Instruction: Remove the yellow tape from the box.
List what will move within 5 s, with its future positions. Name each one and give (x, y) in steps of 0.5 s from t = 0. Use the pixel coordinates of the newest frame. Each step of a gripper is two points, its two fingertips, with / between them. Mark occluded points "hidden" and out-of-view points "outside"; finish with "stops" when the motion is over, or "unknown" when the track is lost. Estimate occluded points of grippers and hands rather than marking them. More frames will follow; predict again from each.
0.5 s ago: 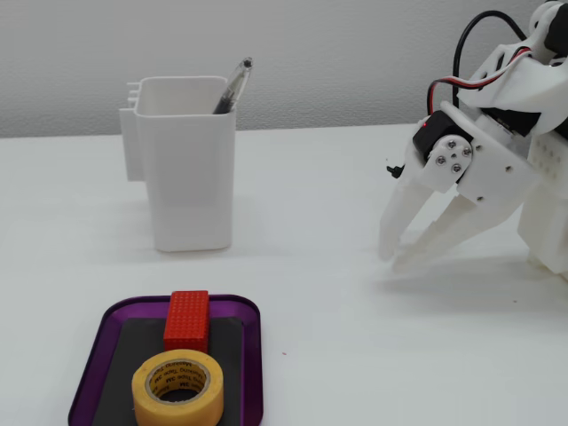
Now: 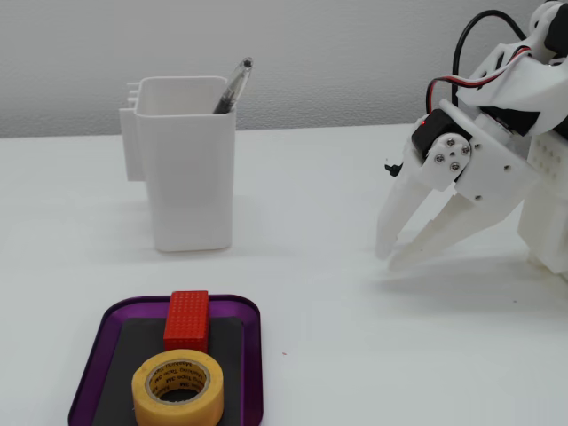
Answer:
gripper: (411, 220)/(411, 220) (411, 220)/(411, 220) (404, 201)/(403, 200) (398, 189)/(392, 177) (382, 156)/(375, 146) (387, 209)/(372, 198) (328, 249)/(307, 230) (264, 312)/(248, 290) (260, 369)/(240, 342) (250, 368)/(234, 345) (239, 370)/(223, 347)

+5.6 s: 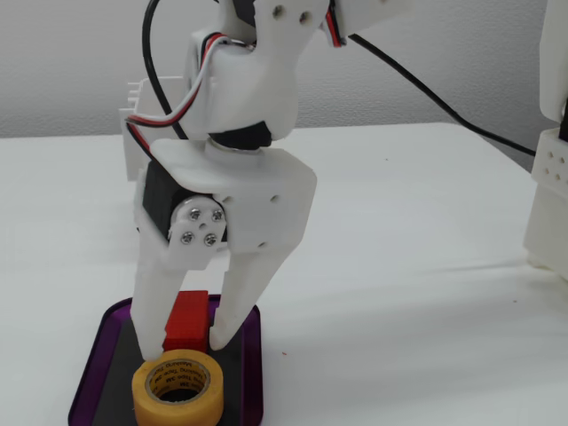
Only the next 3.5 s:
yellow tape roll: (177, 391) (177, 391) (191, 383) (203, 334) (233, 188) (373, 266) (364, 285) (354, 305)
gripper: (216, 342)/(205, 321) (229, 350)/(216, 329) (247, 365)/(235, 344) (243, 355)/(242, 354) (270, 141)/(269, 141) (395, 257)/(394, 256) (374, 270)/(366, 262) (386, 138)/(367, 121)

